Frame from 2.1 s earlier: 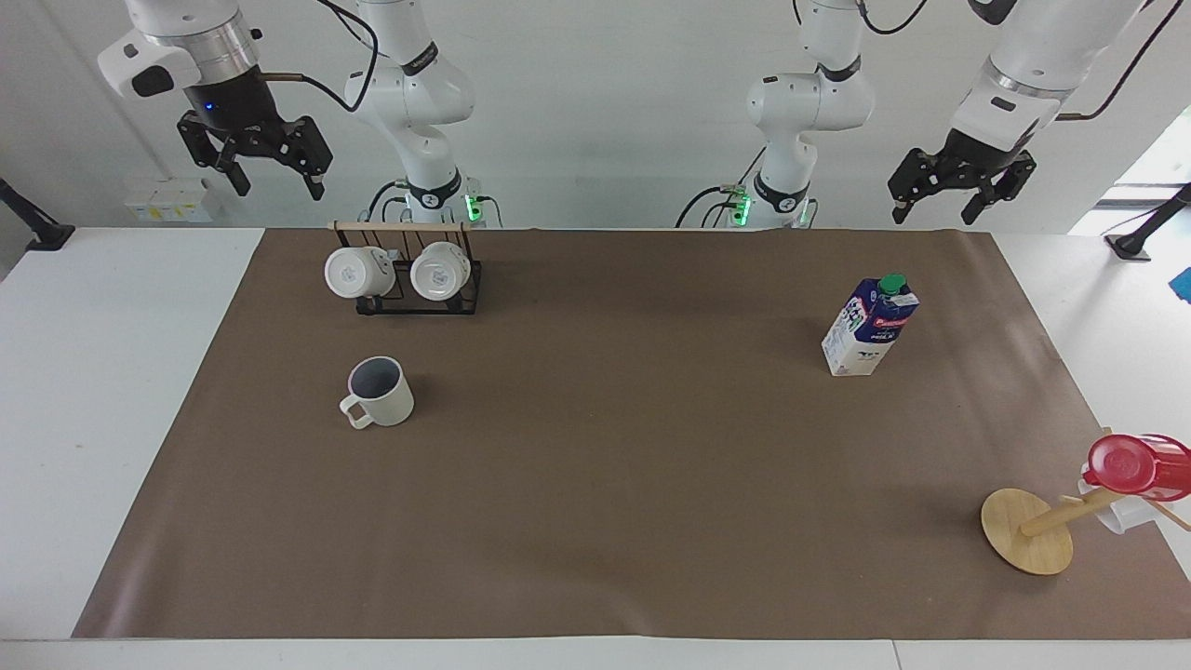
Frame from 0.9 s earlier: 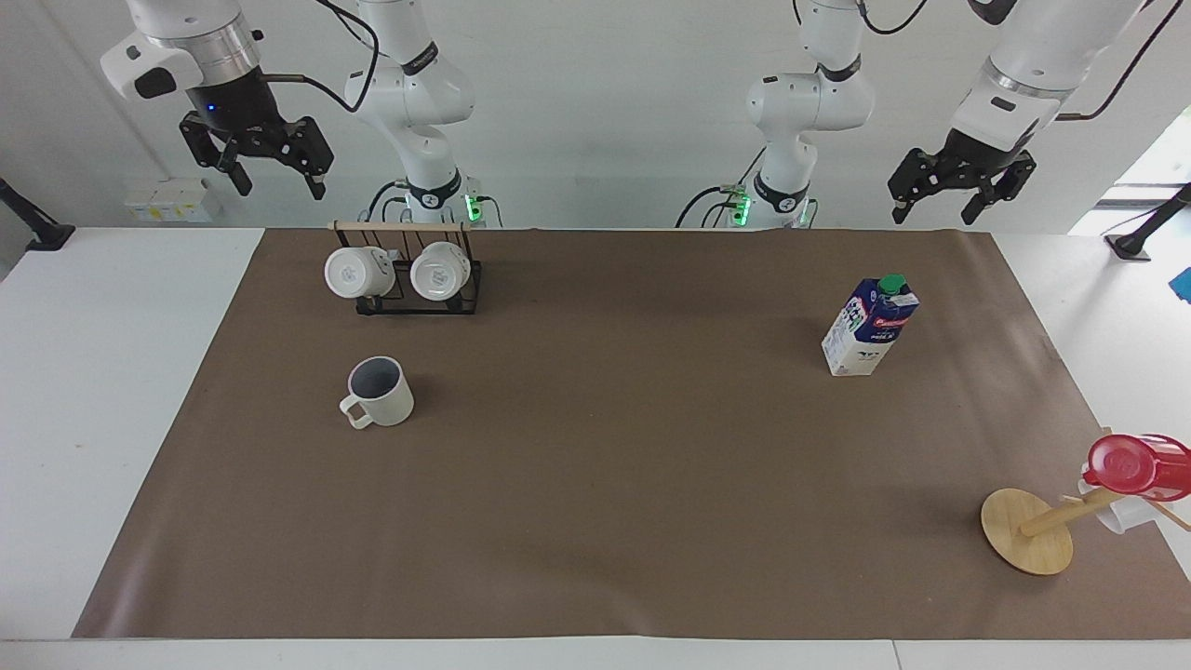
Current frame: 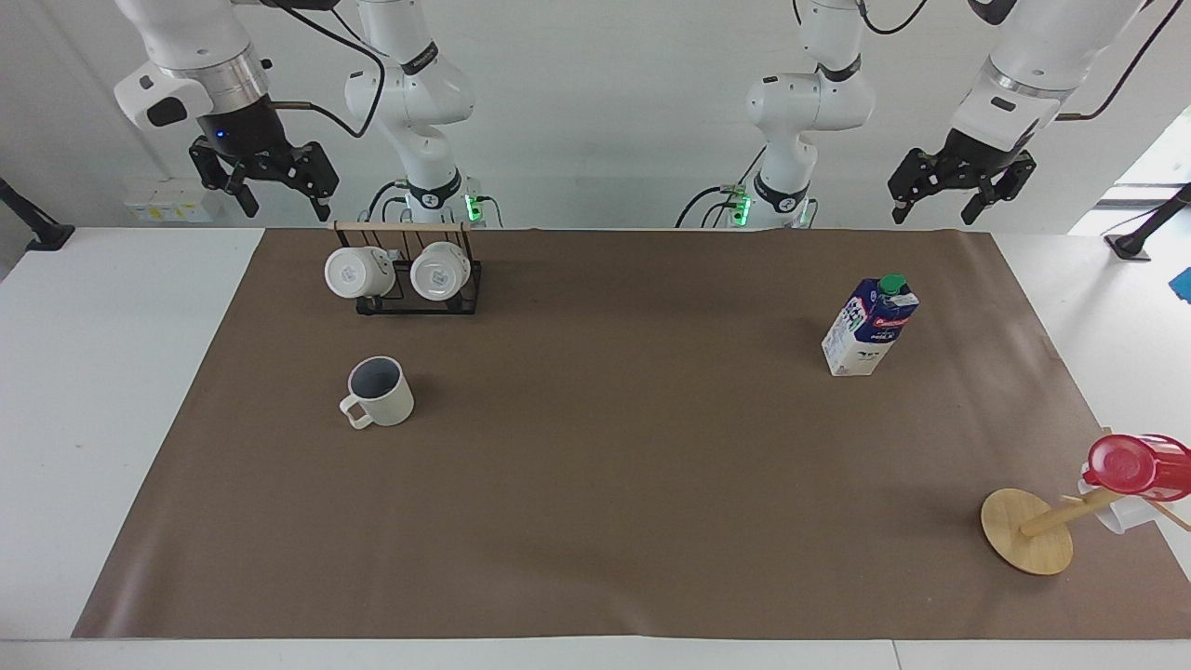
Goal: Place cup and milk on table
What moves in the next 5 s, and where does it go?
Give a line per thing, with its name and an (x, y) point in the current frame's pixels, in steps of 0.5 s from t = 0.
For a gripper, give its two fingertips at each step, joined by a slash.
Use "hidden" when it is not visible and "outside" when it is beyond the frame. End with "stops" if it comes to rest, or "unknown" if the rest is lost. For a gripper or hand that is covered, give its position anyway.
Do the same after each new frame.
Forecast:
white mug with dark interior: (378, 391) (378, 391) (378, 391) (378, 391) (378, 391) (377, 394) (375, 399) (395, 397) (481, 371) (563, 356) (587, 359)
robot's right gripper: (255, 213)/(322, 217) (282, 273)/(345, 277) (335, 348)/(394, 354) (364, 380)/(418, 387) (370, 390)/(421, 400) (382, 398)/(414, 404) (396, 403)/(398, 404) (405, 407)/(407, 408) (505, 377)/(507, 378) (590, 362)/(592, 363) (609, 368)/(611, 369)

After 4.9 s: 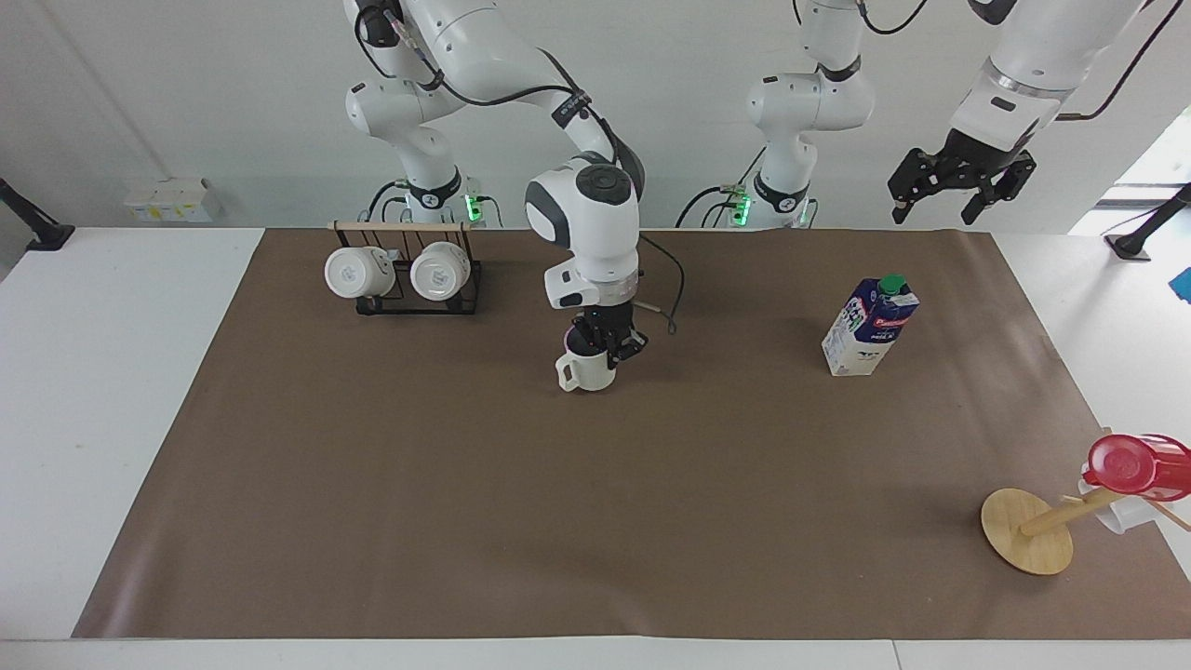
blue and white milk carton: (869, 326) (869, 326) (869, 326) (869, 326) (869, 326) (869, 326) (869, 326) (845, 326) (767, 320) (711, 319) (683, 328)
robot's left gripper: (902, 219)/(967, 219) (906, 219)/(970, 218) (896, 224)/(960, 224) (866, 277)/(923, 277) (874, 291)/(930, 292) (862, 303)/(914, 304) (874, 307)/(900, 309) (870, 303)/(894, 303) (762, 295)/(786, 295) (707, 292)/(730, 291) (671, 312)/(693, 310)
robot's right gripper: (609, 367)/(611, 368) (604, 368)/(606, 369) (595, 364)/(611, 371) (558, 326)/(609, 341) (495, 304)/(550, 318) (396, 281)/(456, 292) (354, 255)/(417, 265) (325, 219)/(389, 231) (264, 195)/(329, 208) (222, 185)/(286, 198) (263, 212)/(329, 221)

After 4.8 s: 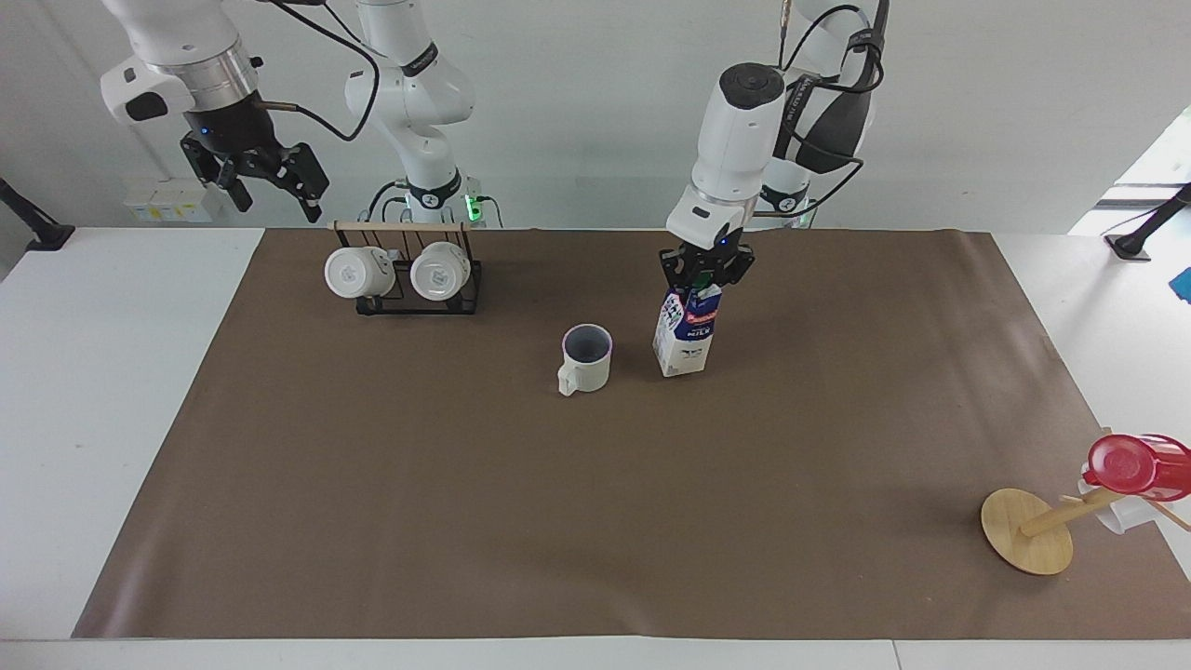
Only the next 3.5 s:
robot's left gripper: (684, 303)/(707, 301) (667, 318)/(689, 315) (657, 316)/(701, 311) (673, 279)/(728, 275) (794, 252)/(855, 251) (888, 237)/(953, 238) stops

